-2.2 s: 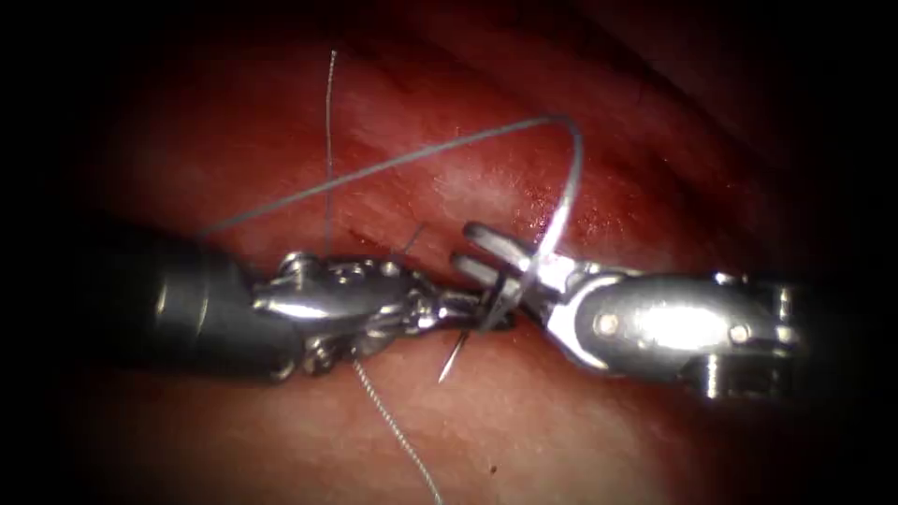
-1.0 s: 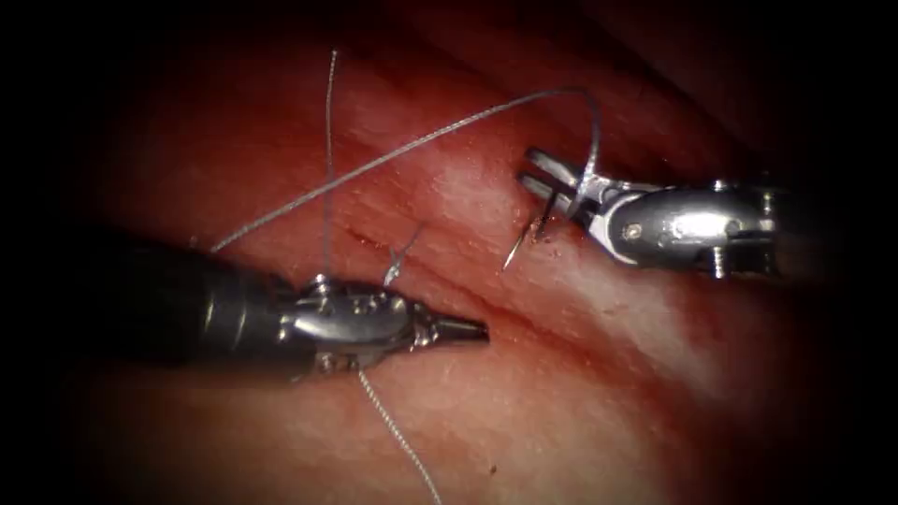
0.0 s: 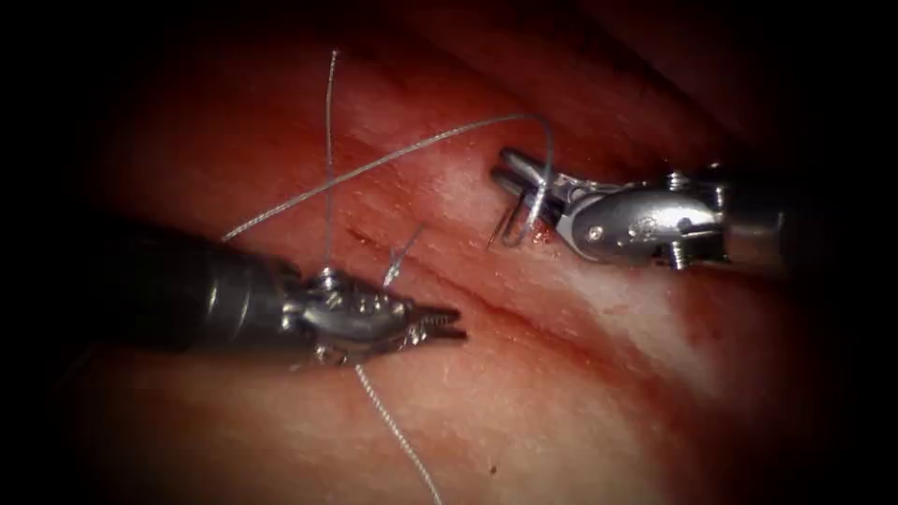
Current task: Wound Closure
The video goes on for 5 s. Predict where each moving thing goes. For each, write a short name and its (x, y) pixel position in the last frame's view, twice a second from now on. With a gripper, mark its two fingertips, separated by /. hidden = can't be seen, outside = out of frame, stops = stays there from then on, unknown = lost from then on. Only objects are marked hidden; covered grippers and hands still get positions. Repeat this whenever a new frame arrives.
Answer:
curved suture needle: (516, 219) (515, 226) (513, 236) (510, 251) (509, 236) (510, 225) (510, 214) (508, 203) (497, 203) (485, 223) (478, 255)
grey suture thread: (351, 182) (351, 188) (351, 194) (353, 199) (351, 194) (352, 189) (353, 185) (347, 181) (332, 180) (322, 184) (321, 196)
left gripper: (459, 313)/(466, 335) (459, 304)/(468, 331) (461, 297)/(472, 326) (468, 295)/(479, 324) (459, 299)/(470, 328) (455, 311)/(465, 338) (451, 323)/(460, 348) (445, 331)/(452, 354) (439, 334)/(445, 356) stops
right gripper: (502, 153)/(492, 174) (499, 161)/(490, 181) (496, 171)/(487, 190) (491, 187)/(482, 206) (485, 191)/(476, 209) (487, 185)/(477, 203) (488, 179)/(478, 197) (482, 173)/(472, 191) (468, 166)/(461, 181) (457, 182)/(452, 195) (455, 209)/(449, 222)

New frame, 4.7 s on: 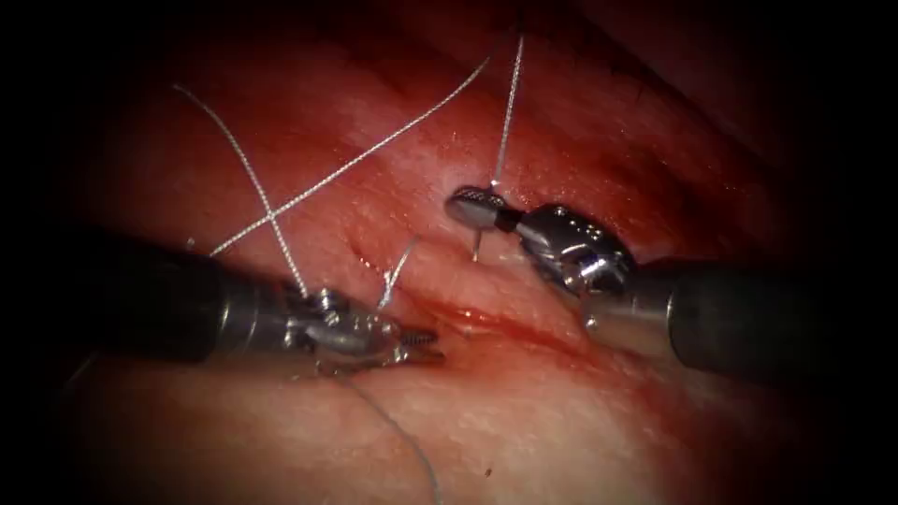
curved suture needle: (481, 236) (476, 268) (468, 289) (471, 285) (479, 274) (482, 270) (476, 285) (468, 307) (474, 298) (480, 289) (484, 293)
grey suture thread: (320, 187) (322, 202) (317, 206) (318, 204) (324, 206) (326, 211) (325, 215) (323, 217) (327, 215) stops
left gripper: (436, 337)/(443, 358) (435, 338)/(443, 359) (433, 338)/(442, 360) (432, 338)/(441, 361) (432, 338)/(440, 361) (432, 338)/(440, 361) (431, 339)/(438, 362) (433, 338)/(439, 365) (449, 325)/(450, 373) (465, 312)/(461, 382) (479, 315)/(472, 396)
right gripper: (453, 195)/(448, 208) (456, 218)/(451, 232) (456, 225)/(440, 252) (462, 201)/(437, 241) (470, 182)/(448, 220) (473, 189)/(462, 211) (468, 213)/(461, 228) (463, 239)/(456, 254) (483, 225)/(471, 250) (503, 211)/(486, 245) (519, 201)/(498, 242)

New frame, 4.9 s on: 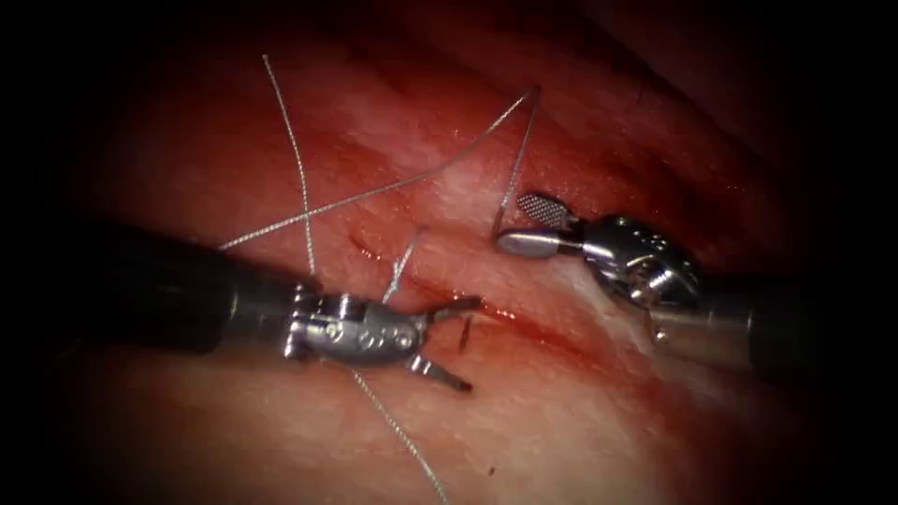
curved suture needle: (484, 282) (482, 339) (480, 396) (491, 289) (497, 210) (483, 245) (474, 265) (482, 266) (506, 272) (527, 282) (529, 296)
grey suture thread: (334, 210) (328, 217) (323, 224) (350, 189) (371, 163) (369, 171) (368, 175) (369, 175) (373, 173) stops
left gripper: (478, 302)/(470, 389) (483, 371)/(478, 424) (488, 440)/(487, 459) (500, 346)/(499, 370) (506, 279)/(506, 306) (490, 317)/(491, 341) (482, 343)/(484, 364) (481, 341)/(485, 380) (471, 328)/(479, 409) (463, 332)/(469, 396) (450, 307)/(450, 318)
right gripper: (519, 201)/(498, 241) (516, 203)/(495, 244) (514, 205)/(492, 247) (530, 222)/(517, 255) (540, 239)/(534, 264) (525, 253)/(520, 279) (502, 261)/(496, 284) (484, 252)/(478, 271) (491, 235)/(486, 251) (500, 222)/(496, 236) (503, 222)/(498, 239)

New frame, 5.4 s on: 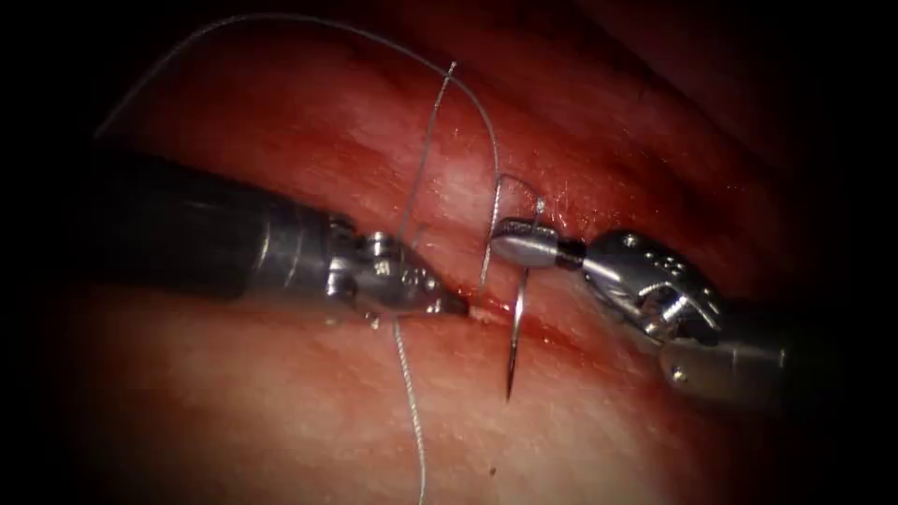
curved suture needle: (522, 300) (521, 307) (506, 289) (493, 272) (490, 262) (483, 277) (480, 287) (477, 283) (473, 279) stops
grey suture thread: (379, 168) (382, 168) (377, 173) (373, 177) (374, 178) (375, 184) (376, 187) (383, 189) (384, 187) (384, 183) (384, 179)
left gripper: (467, 304)/(464, 313) (483, 307)/(478, 314) (466, 316)/(461, 322) (453, 325)/(448, 331) (455, 339)/(448, 345) (455, 357)/(449, 366) (454, 375)/(448, 385) (436, 380)/(431, 390) (424, 389)/(420, 398) (427, 382)/(424, 392) (431, 379)/(427, 389)
right gripper: (497, 224)/(492, 241) (495, 227)/(491, 244) (488, 204)/(483, 222) (483, 183)/(477, 203) (483, 178)/(474, 199) (475, 196)/(466, 217) (469, 208)/(461, 229) (468, 209)/(458, 230) stops

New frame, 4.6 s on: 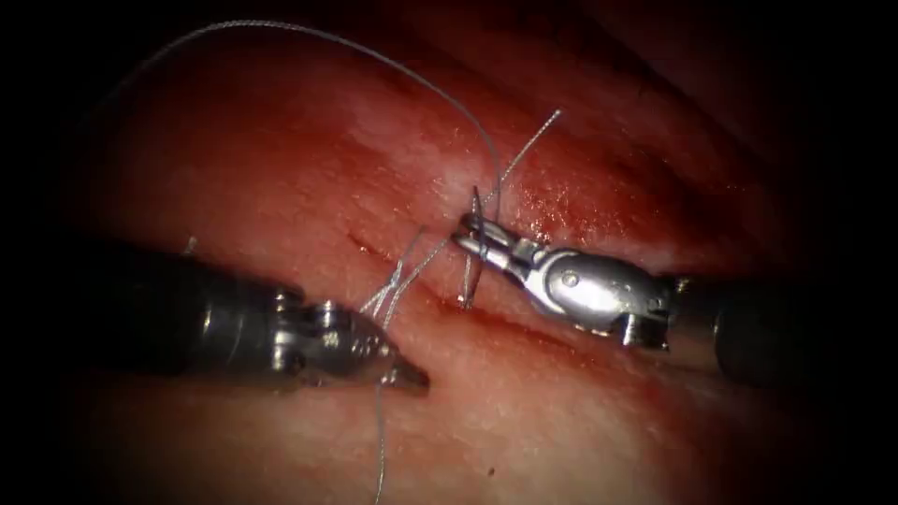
curved suture needle: (473, 275) (474, 273) (477, 274) (478, 276) (474, 281) (464, 300) (446, 340) (454, 325) (463, 315) (460, 332) (463, 335)
left gripper: (428, 380)/(425, 390) (431, 379)/(427, 389) (431, 379)/(427, 389) (429, 379)/(425, 389) (427, 379)/(422, 389) (425, 380)/(421, 389) (418, 372)/(414, 382) (416, 366)/(413, 377) (413, 366)/(410, 377) (414, 369)/(410, 381) (422, 367)/(417, 398)
right gripper: (463, 219)/(453, 237) (464, 213)/(455, 230) (464, 213)/(456, 229) (462, 217)/(455, 232) (456, 223)/(449, 238) (444, 240)/(435, 257) (433, 277)/(415, 309) (440, 256)/(420, 293) (444, 245)/(436, 265) (444, 268)/(438, 282) (485, 260)/(473, 283)

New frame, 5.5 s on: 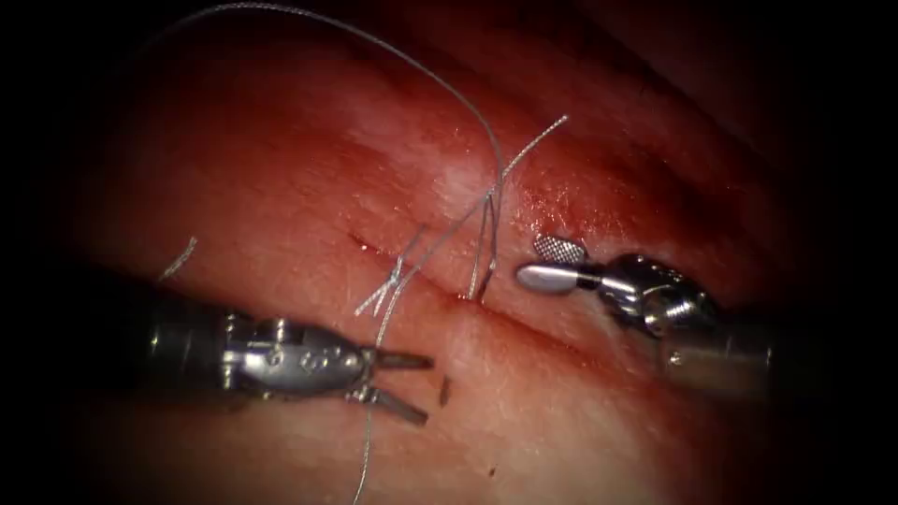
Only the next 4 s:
curved suture needle: (469, 334) (469, 334) (455, 345) (453, 391) (444, 388) (414, 317) (375, 317) (358, 328) (269, 253)
grey suture thread: (387, 182) (391, 180) (404, 185) (404, 191) (404, 194) (401, 194) (396, 196) (393, 199) (379, 230)
left gripper: (432, 363)/(425, 419) (474, 359)/(464, 421) (467, 377)/(466, 400) (472, 437)/(468, 463) (462, 435)/(457, 465) (418, 376)/(414, 412) (370, 386)/(365, 428) (355, 401)/(349, 445) (267, 310)/(261, 346)
right gripper: (536, 244)/(516, 276) (530, 251)/(511, 283) (530, 254)/(511, 286) (529, 259)/(510, 291) (540, 269)/(523, 306) (530, 303)/(522, 345) (448, 337)/(435, 387) (443, 345)/(439, 358) (428, 429)/(424, 443)

